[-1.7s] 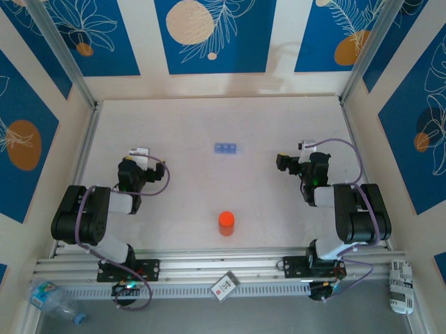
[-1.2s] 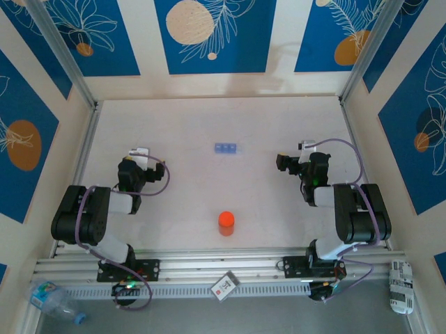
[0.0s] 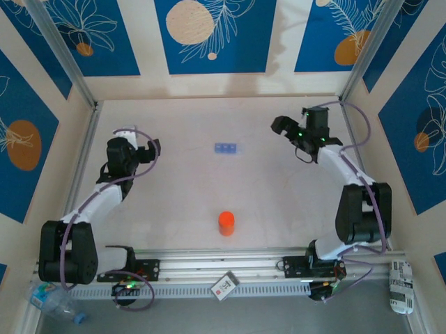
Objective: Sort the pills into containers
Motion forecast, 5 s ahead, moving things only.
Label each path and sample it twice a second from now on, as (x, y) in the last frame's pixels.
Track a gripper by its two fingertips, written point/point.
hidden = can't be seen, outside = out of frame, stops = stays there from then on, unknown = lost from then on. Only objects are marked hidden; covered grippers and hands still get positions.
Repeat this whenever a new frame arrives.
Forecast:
blue translucent pill organizer: (226, 148) (226, 148) (226, 148) (218, 149) (210, 150) (205, 150) (205, 150) (206, 150) (206, 149) (205, 143) (197, 134)
robot's left gripper: (129, 143)/(154, 141) (135, 148)/(158, 143) (143, 150)/(164, 144) (149, 151)/(169, 145) (150, 153)/(170, 146) (153, 151)/(172, 142) (154, 153)/(171, 143) (154, 154)/(172, 143) (157, 155)/(173, 142) (165, 142)/(178, 131) (177, 134)/(186, 122)
robot's right gripper: (276, 125)/(294, 136) (239, 134)/(257, 141) (231, 140)/(250, 146) (223, 143)/(242, 148) (207, 152)/(225, 155) (206, 153)/(224, 151) (203, 152)/(219, 144) (205, 159)/(217, 151) (208, 157)/(214, 153) (205, 152)/(212, 149) (197, 142)/(204, 140)

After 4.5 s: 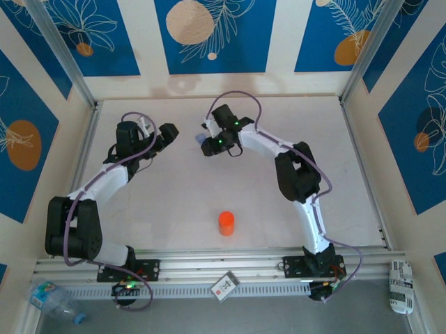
blue translucent pill organizer: (205, 143) (197, 134) (194, 137) (194, 139) (194, 139) (194, 139) (195, 140) (195, 140) (196, 141) (210, 141) (206, 156)
robot's left gripper: (165, 142)/(178, 130) (178, 134)/(187, 122) (183, 133)/(191, 122) (185, 134)/(193, 122) (184, 136)/(192, 124) (185, 136)/(193, 124) (187, 136)/(195, 124) (187, 135)/(195, 122) (191, 129)/(198, 117) (181, 137)/(191, 124) (181, 139)/(191, 126)
robot's right gripper: (205, 152)/(212, 149) (197, 143)/(204, 140) (194, 146)/(201, 143) (193, 150)/(200, 146) (193, 149)/(200, 146) (193, 149)/(200, 146) (193, 150)/(201, 147) (194, 150)/(201, 147) (194, 151)/(201, 149) (210, 149)/(216, 147) (209, 164)/(215, 159)

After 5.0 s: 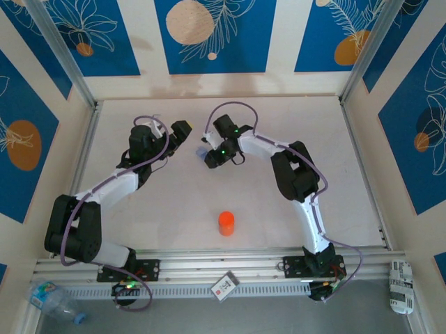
robot's left gripper: (181, 139)/(191, 126) (181, 140)/(191, 127) (181, 141)/(191, 128) (179, 141)/(192, 130) (175, 148)/(195, 143) (175, 153)/(197, 154) (177, 153)/(199, 156) (181, 153)/(202, 160) (184, 153)/(205, 161) (185, 148)/(205, 157) (182, 143)/(203, 151)
robot's right gripper: (209, 164)/(214, 160) (206, 171)/(217, 161) (212, 169)/(224, 159) (232, 160)/(247, 153) (225, 140)/(241, 138) (218, 154)/(233, 150) stops

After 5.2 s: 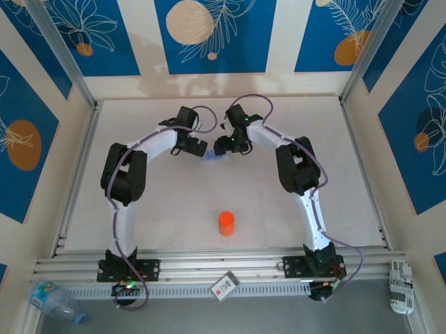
orange pill bottle: (226, 223) (226, 223) (226, 223) (226, 223) (226, 223) (226, 223) (227, 223) (228, 223) (256, 170) (266, 160) (272, 155)
robot's left gripper: (179, 143)/(200, 150) (178, 142)/(199, 148) (182, 141)/(203, 145) (180, 135)/(202, 137) (176, 145)/(198, 146) (168, 144)/(190, 144) (167, 145)/(189, 144) (167, 145)/(189, 145) (171, 145)/(192, 144) (173, 147)/(194, 145) (174, 147)/(195, 145)
robot's right gripper: (218, 153)/(233, 151) (218, 154)/(232, 151) (218, 150)/(233, 148) (217, 150)/(233, 146) (215, 190)/(234, 180) (217, 215)/(236, 201) (219, 223)/(236, 210) (223, 221)/(233, 213) (250, 169)/(263, 166) (269, 146)/(281, 146) (266, 152)/(279, 152)

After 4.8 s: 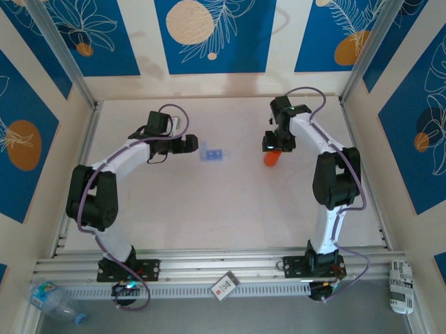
blue translucent pill organizer: (212, 154) (212, 154) (212, 154) (212, 154) (212, 154) (212, 154) (213, 163) (213, 172) (213, 179) (215, 182) (216, 184)
robot's left gripper: (174, 147)/(195, 144) (175, 147)/(196, 145) (174, 144)/(194, 142) (167, 142)/(188, 138) (169, 146)/(189, 141) stops
robot's right gripper: (268, 150)/(280, 150) (261, 151)/(280, 150) (234, 130)/(253, 128) (217, 140)/(229, 140) (218, 139)/(227, 139) (214, 147)/(222, 145) (215, 154)/(223, 152) (214, 168)/(223, 166) (214, 173)/(224, 171) (219, 177)/(228, 176) (223, 174)/(234, 174)

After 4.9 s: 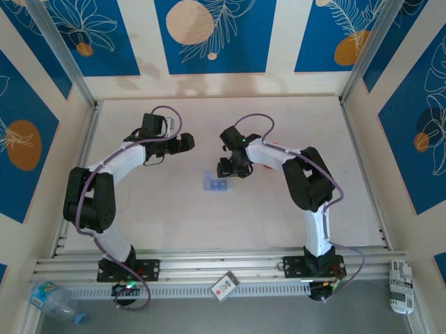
robot's left gripper: (171, 149)/(191, 143) (171, 149)/(191, 144) (172, 149)/(192, 143) (173, 151)/(192, 146) (172, 153)/(192, 148) (175, 155)/(194, 150) (179, 171)/(198, 166) (183, 172)/(202, 166) (190, 174)/(209, 169) (197, 183)/(217, 178) (200, 188)/(220, 183)
robot's right gripper: (222, 176)/(233, 175) (229, 175)/(239, 174) (229, 182)/(239, 180) (229, 184)/(240, 182) (229, 176)/(240, 174) (230, 172)/(245, 170) (226, 196)/(245, 189) (228, 200)/(247, 192) (232, 192)/(252, 186) (261, 157)/(285, 162) (268, 149)/(290, 159)

